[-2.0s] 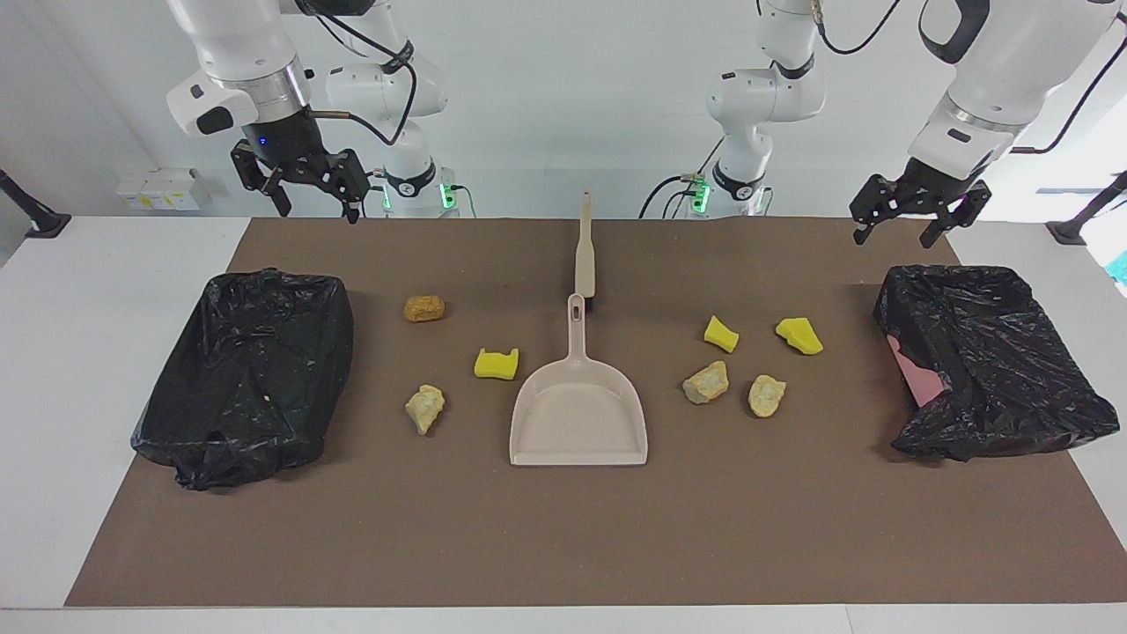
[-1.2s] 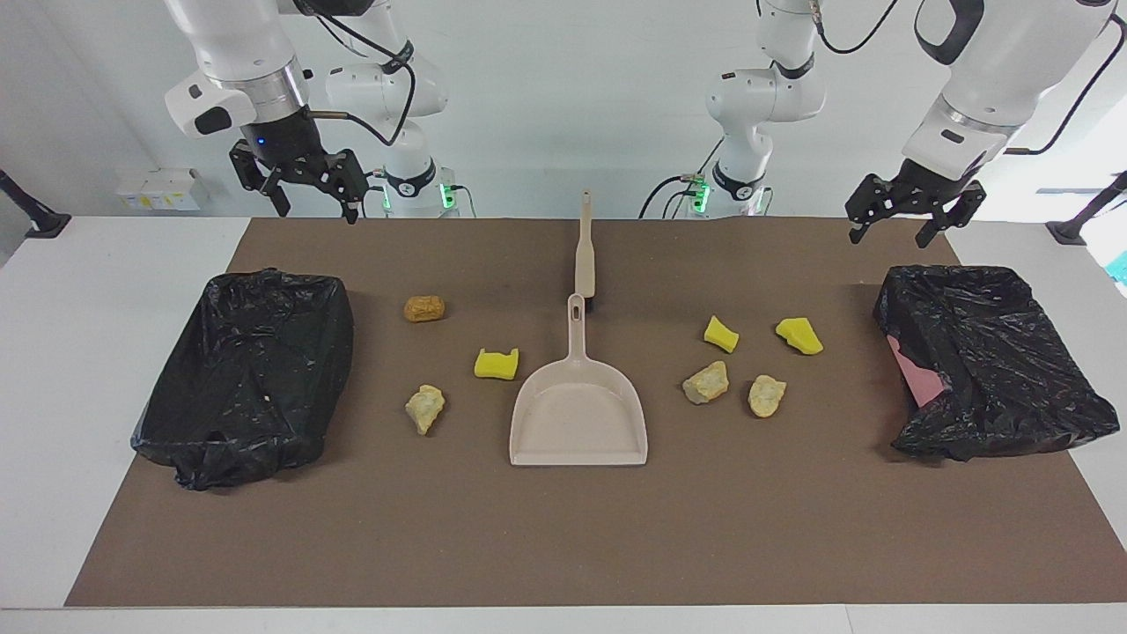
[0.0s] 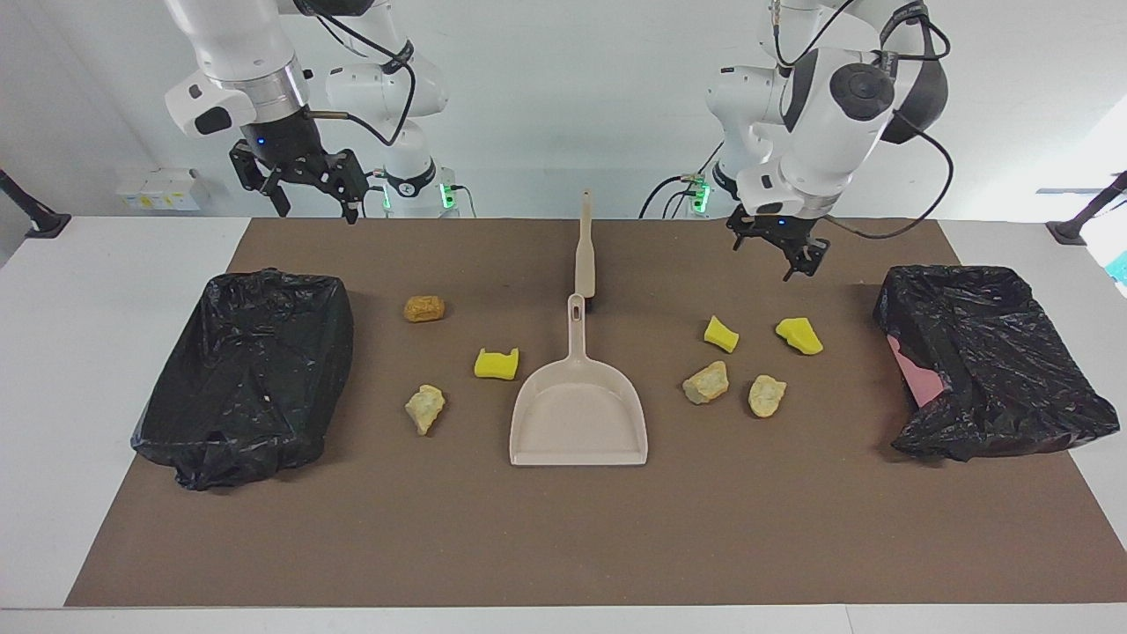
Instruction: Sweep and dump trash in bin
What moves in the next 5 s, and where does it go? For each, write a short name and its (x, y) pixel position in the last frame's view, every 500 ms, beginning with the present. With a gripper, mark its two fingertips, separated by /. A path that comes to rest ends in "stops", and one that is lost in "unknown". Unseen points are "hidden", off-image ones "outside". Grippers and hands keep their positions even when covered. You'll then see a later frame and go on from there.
beige hand brush: (585, 255) (585, 255) (585, 255) (585, 255) (585, 255) (572, 258) (569, 259) (568, 259) (572, 259) (597, 262) (638, 269)
robot's left gripper: (740, 249)/(787, 277) (663, 231)/(701, 259) (590, 219)/(627, 238) (566, 206)/(603, 217) (563, 216)/(601, 222) (572, 225)/(589, 228) (575, 227)/(584, 228) (571, 226)/(588, 228) (573, 227)/(585, 229) (589, 232)/(600, 232) (619, 236)/(630, 234)
robot's right gripper: (288, 212)/(351, 219) (288, 212)/(351, 219) (288, 212)/(351, 219) (288, 212)/(351, 219) (288, 212)/(351, 219) (284, 212)/(347, 220) (286, 217)/(349, 224) (372, 279)/(433, 284) (483, 341)/(538, 348) (551, 350)/(602, 352) (554, 335)/(601, 336)

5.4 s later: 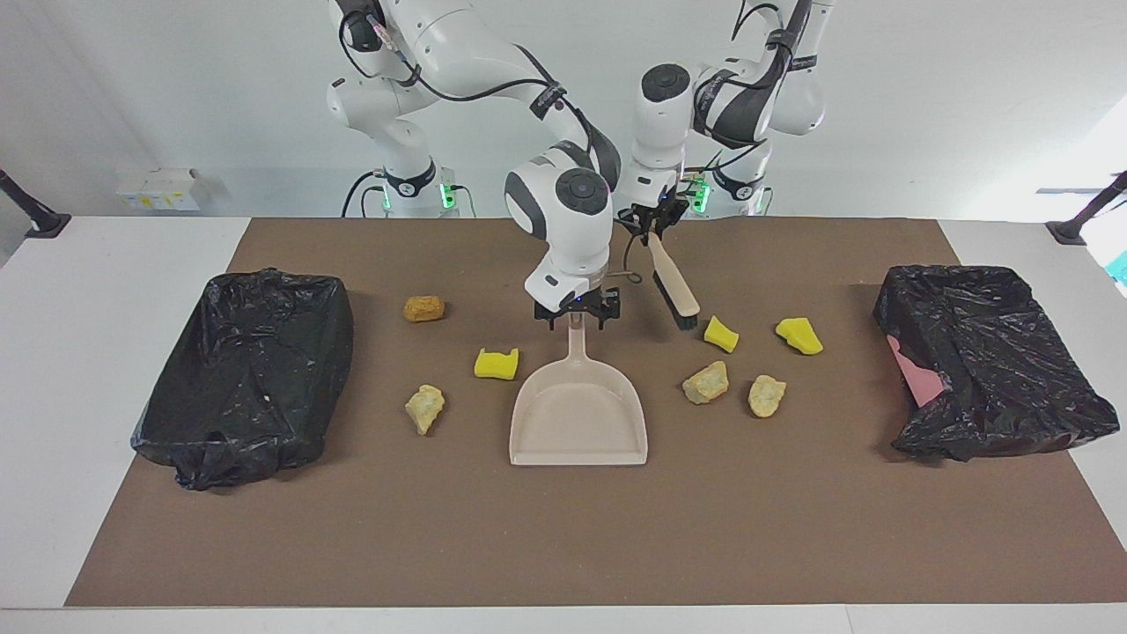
beige dustpan: (578, 402) (578, 402) (584, 405) (586, 402) (595, 379) (576, 365) (564, 354) (565, 349) stops
beige hand brush: (669, 275) (734, 288) (819, 298) (812, 313) (741, 327) (728, 343) (771, 364) (793, 400) (806, 432) (812, 458) (755, 420)
small yellow sponge piece: (720, 333) (720, 333) (720, 333) (720, 333) (700, 329) (685, 333) stops
yellow sponge wedge: (799, 335) (799, 335) (799, 335) (793, 338) (724, 352) (702, 357) (726, 373) stops
oval bread piece: (766, 396) (766, 396) (766, 396) (766, 396) (757, 403) (749, 417) (765, 439) (771, 467) (775, 472) (774, 473) (719, 437)
robot's left gripper: (644, 244)/(655, 241) (702, 256)/(712, 250) (780, 270)/(790, 265) (784, 285)/(795, 281) (713, 302)/(724, 298) (700, 307)/(712, 305) (747, 323)/(760, 322) (777, 356)/(791, 356) (817, 387)/(833, 389) (809, 412)/(824, 415) (760, 377)/(774, 381)
robot's right gripper: (554, 327)/(598, 326) (563, 332)/(590, 331) (569, 333)/(585, 333) (553, 326)/(570, 323) (522, 330)/(533, 319) (500, 343)/(504, 329) stops

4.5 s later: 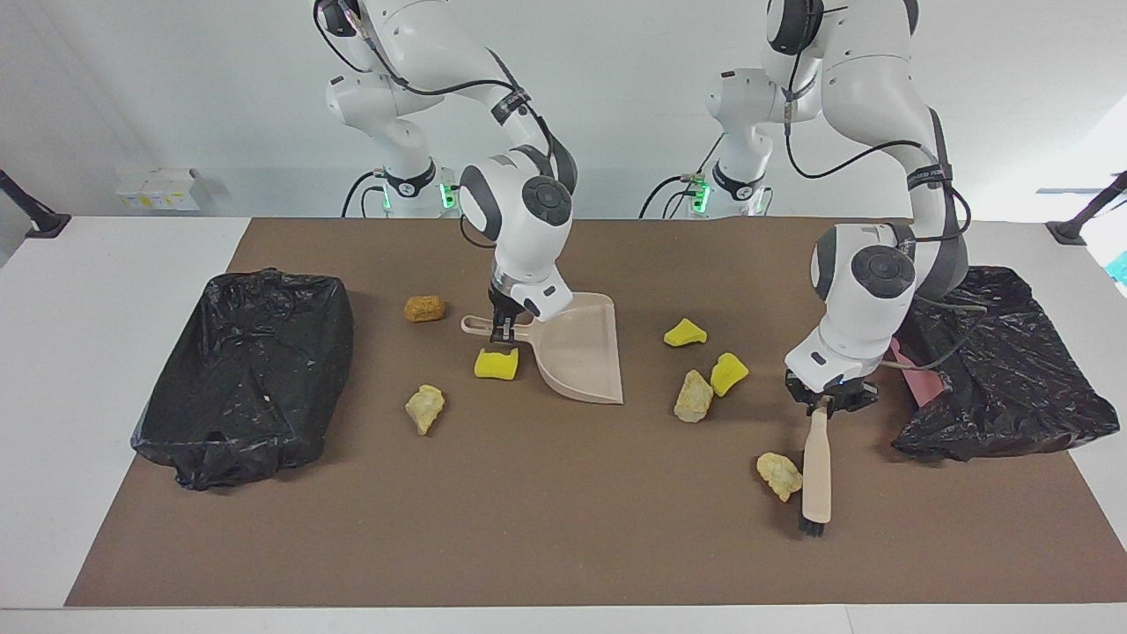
beige hand brush: (817, 461) (761, 425) (686, 364) (646, 336) (647, 309) (701, 289) (684, 296) (631, 299) (611, 299) (624, 287) (625, 267)
small yellow sponge piece: (685, 333) (685, 333) (676, 326) (674, 320) (673, 317) (673, 317) (664, 319) (610, 316) (587, 315) (595, 316) (588, 325)
yellow sponge wedge: (727, 373) (727, 373) (696, 342) (677, 337) (666, 335) (666, 335) (661, 338) (609, 338) (587, 338) (593, 340) (583, 351)
pale bread chunk: (694, 396) (694, 396) (650, 356) (600, 334) (570, 321) (570, 321) (570, 321) (560, 323) (557, 324) (561, 326) (551, 333)
oval bread piece: (778, 475) (726, 442) (647, 383) (603, 363) (578, 352) (578, 352) (579, 351) (566, 354) (563, 357) (565, 359) (553, 366)
robot's left gripper: (811, 412)/(827, 415) (765, 381)/(779, 385) (698, 324)/(710, 329) (606, 285)/(618, 288) (633, 270)/(645, 271) (679, 250)/(691, 249) (662, 263)/(672, 260) (606, 269)/(617, 268) (590, 265)/(601, 266) (604, 255)/(615, 254) (600, 235)/(611, 232)

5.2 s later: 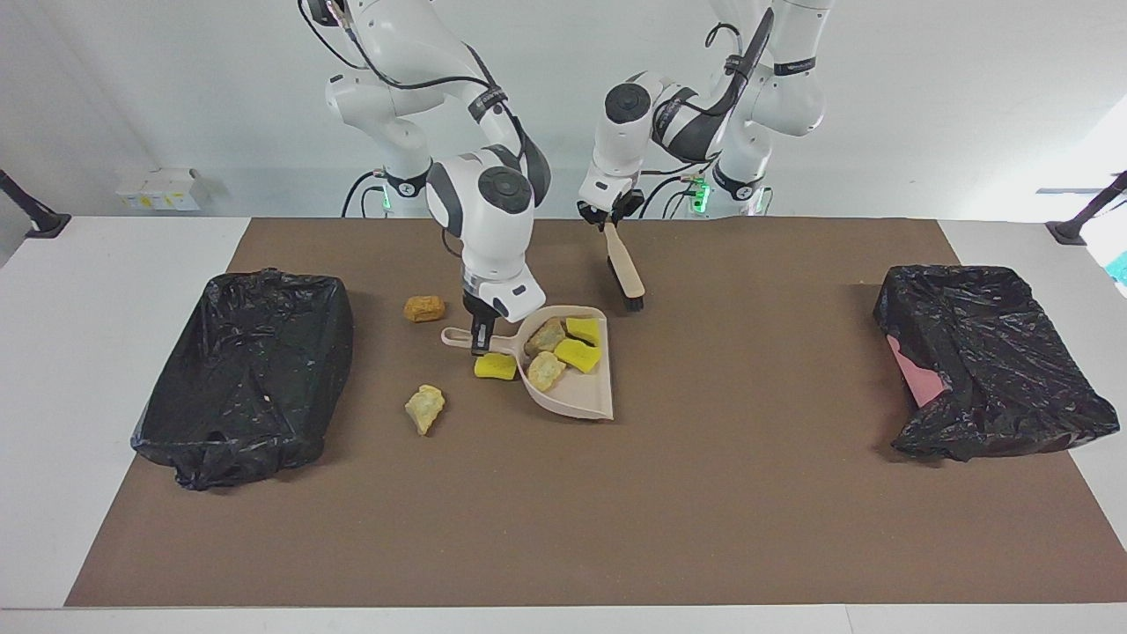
beige dustpan: (555, 359) (458, 347) (333, 322) (259, 317) (233, 323) (214, 315) (201, 302) (230, 297) (320, 326) (452, 392) (542, 437)
small yellow sponge piece: (583, 329) (497, 315) (375, 288) (310, 286) (295, 297) (308, 305) (305, 310) (306, 310) hidden (306, 310) (306, 310)
yellow sponge wedge: (578, 356) (490, 344) (364, 317) (296, 314) (279, 326) (291, 333) (278, 340) (278, 340) hidden (278, 340) (278, 340)
pale bread chunk: (546, 336) (457, 322) (335, 297) (268, 292) (253, 297) (267, 301) (276, 308) hidden hidden (268, 310) (268, 310)
oval bread piece: (546, 370) (451, 361) (320, 335) (247, 329) (229, 334) (268, 354) (273, 366) (273, 366) hidden (273, 366) (273, 366)
robot's left gripper: (599, 230)/(610, 228) (597, 232)/(608, 230) (586, 238)/(610, 235) (594, 240)/(635, 230) (642, 250)/(685, 241) (714, 272)/(762, 271) (752, 283)/(803, 285) (806, 284)/(859, 287) (847, 251)/(906, 254) stops
robot's right gripper: (480, 354)/(482, 340) (377, 344)/(381, 329) (236, 310)/(244, 295) (132, 298)/(142, 285) (128, 292)/(139, 278) (129, 267)/(140, 253) (94, 238)/(106, 223) (125, 223)/(137, 209) (235, 253)/(250, 241) (387, 303)/(405, 297) (505, 344)/(524, 342)

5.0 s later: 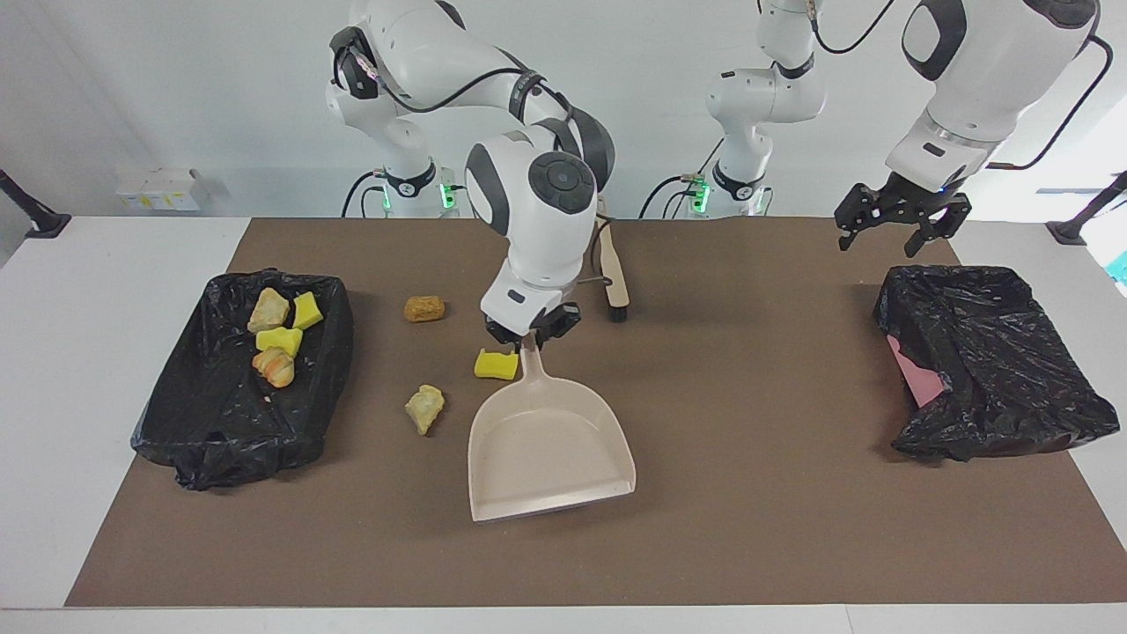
beige dustpan: (548, 440) (611, 453) (639, 449) (641, 449) (636, 447) (636, 447) (636, 447) (636, 447) (635, 447) (624, 447) (625, 447)
robot's left gripper: (846, 247)/(908, 252) (847, 246)/(909, 252) (848, 257)/(910, 262) (846, 265)/(908, 271) (844, 268)/(906, 275) (810, 302)/(870, 310) (745, 339)/(800, 353) (654, 359)/(706, 372) (608, 365)/(654, 371) (616, 370)/(633, 372) (616, 371)/(633, 372)
robot's right gripper: (512, 347)/(531, 345) (593, 371)/(610, 371) (619, 369)/(635, 368) (620, 369)/(637, 368) (619, 363)/(646, 361) (608, 287)/(642, 284) (592, 222)/(623, 216) (587, 224)/(615, 219) (590, 226)/(616, 221) (599, 221)/(610, 219) (590, 215)/(602, 214)

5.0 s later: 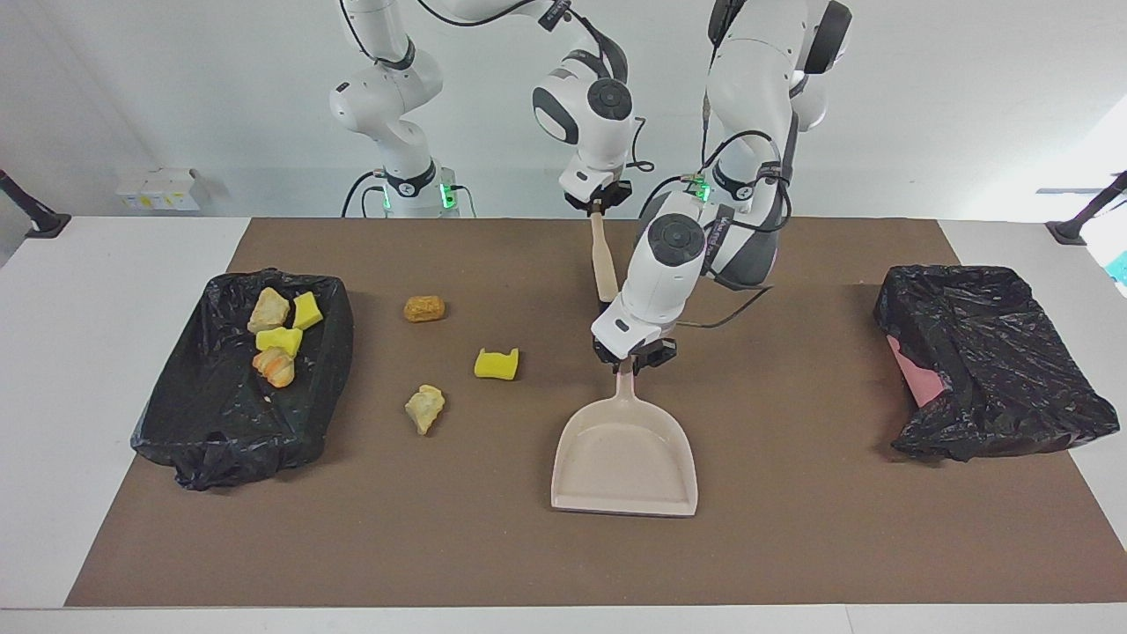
beige dustpan: (625, 447) (638, 449) (663, 432) (667, 386) (645, 341) (610, 335) (594, 333) (590, 336) (589, 338) (584, 341) (580, 345)
beige hand brush: (602, 257) (518, 251) (440, 256) (406, 267) (414, 278) (439, 309) (462, 344) (503, 332) (533, 312) (483, 342) (403, 398)
brown nugget: (424, 308) (424, 308) (424, 308) (425, 309) (428, 310) (455, 327) (480, 360) (526, 352) (558, 341) stops
notched yellow sponge piece: (497, 365) (497, 365) (497, 365) (497, 365) (497, 365) (497, 365) (510, 370) (571, 364) (589, 354) stops
robot's left gripper: (616, 371)/(633, 372) (630, 376)/(647, 377) (695, 353)/(712, 362) (748, 320)/(760, 333) (715, 303)/(721, 317) (674, 301)/(678, 315) (656, 299)/(660, 312) (652, 299)/(658, 311) (649, 298)/(656, 311) (645, 301)/(652, 313) (640, 305)/(647, 317)
robot's right gripper: (589, 214)/(600, 213) (522, 195)/(535, 198) (462, 204)/(474, 210) (430, 216)/(441, 222) (439, 229)/(449, 234) (461, 259)/(472, 263) (480, 295)/(492, 298) (500, 286)/(512, 286) (523, 255)/(536, 254) (481, 280)/(494, 280) (397, 333)/(411, 334)

